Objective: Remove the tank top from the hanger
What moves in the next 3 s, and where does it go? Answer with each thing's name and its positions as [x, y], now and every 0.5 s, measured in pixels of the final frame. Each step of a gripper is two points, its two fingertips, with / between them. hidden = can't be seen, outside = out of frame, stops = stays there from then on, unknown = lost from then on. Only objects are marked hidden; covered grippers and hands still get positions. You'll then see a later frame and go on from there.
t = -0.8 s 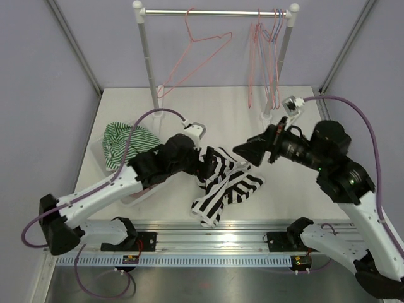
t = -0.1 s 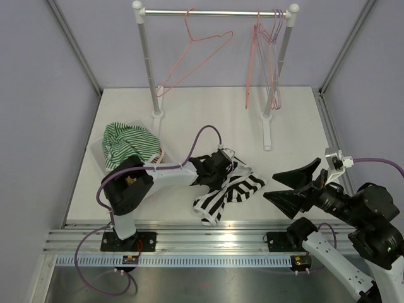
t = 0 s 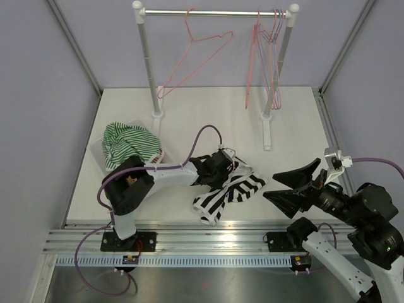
black-and-white striped tank top: [225, 184] [177, 156] [142, 144] [138, 156] [135, 155] stops
robot's left gripper: [220, 185]/[220, 185] [196, 152]/[197, 153] [130, 133]/[131, 133] [136, 163]/[136, 162] [121, 161]/[139, 146] [92, 157]/[117, 145] [78, 179]/[107, 171]
robot's right gripper: [265, 191]/[273, 174] [263, 184]/[276, 172] [265, 183]/[277, 170] [262, 178]/[276, 168] [272, 169]/[291, 164] [280, 154]/[306, 156] [290, 159]/[317, 160]

